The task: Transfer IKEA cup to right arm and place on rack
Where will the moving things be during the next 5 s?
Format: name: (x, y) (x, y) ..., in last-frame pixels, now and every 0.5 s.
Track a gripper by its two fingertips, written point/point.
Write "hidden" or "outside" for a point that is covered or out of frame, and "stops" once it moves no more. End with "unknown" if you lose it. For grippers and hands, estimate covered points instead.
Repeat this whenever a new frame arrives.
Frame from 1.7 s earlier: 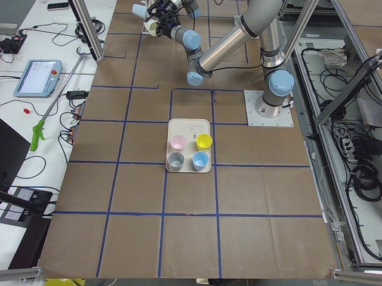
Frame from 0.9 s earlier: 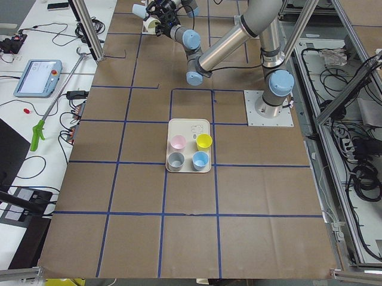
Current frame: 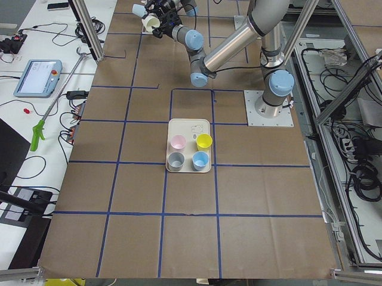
cream white IKEA cup: (151, 23) (142, 8) hidden hidden hidden hidden hidden hidden hidden hidden hidden
robot's left gripper: (153, 28)/(165, 19) (152, 35)/(164, 24) (142, 42)/(151, 28) (148, 50)/(151, 36) (169, 50)/(169, 37) (181, 52)/(180, 39) (178, 57)/(178, 45) (176, 54)/(176, 42) stops
robot's right gripper: (143, 20)/(151, 30) (136, 3)/(140, 12) outside outside outside outside outside outside outside outside outside

